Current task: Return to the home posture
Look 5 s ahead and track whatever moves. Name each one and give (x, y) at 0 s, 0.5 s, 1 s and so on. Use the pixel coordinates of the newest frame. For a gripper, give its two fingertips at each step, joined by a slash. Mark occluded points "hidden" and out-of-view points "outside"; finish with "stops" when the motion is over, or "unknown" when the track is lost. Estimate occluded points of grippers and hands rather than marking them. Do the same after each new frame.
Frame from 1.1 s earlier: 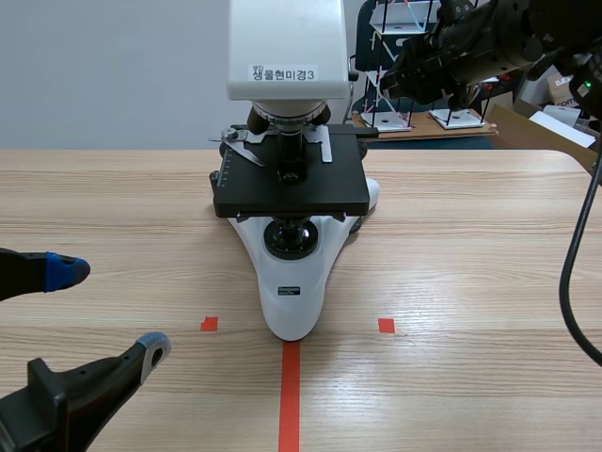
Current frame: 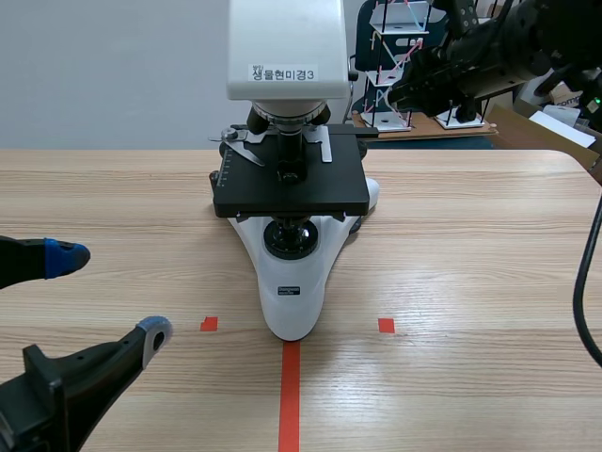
robot's right gripper: (398, 90)/(398, 90) (398, 88)/(398, 88) (397, 87)/(397, 87) (396, 90)/(396, 90) (397, 77)/(413, 72) (410, 178)/(482, 130) (433, 251)/(515, 174) stops

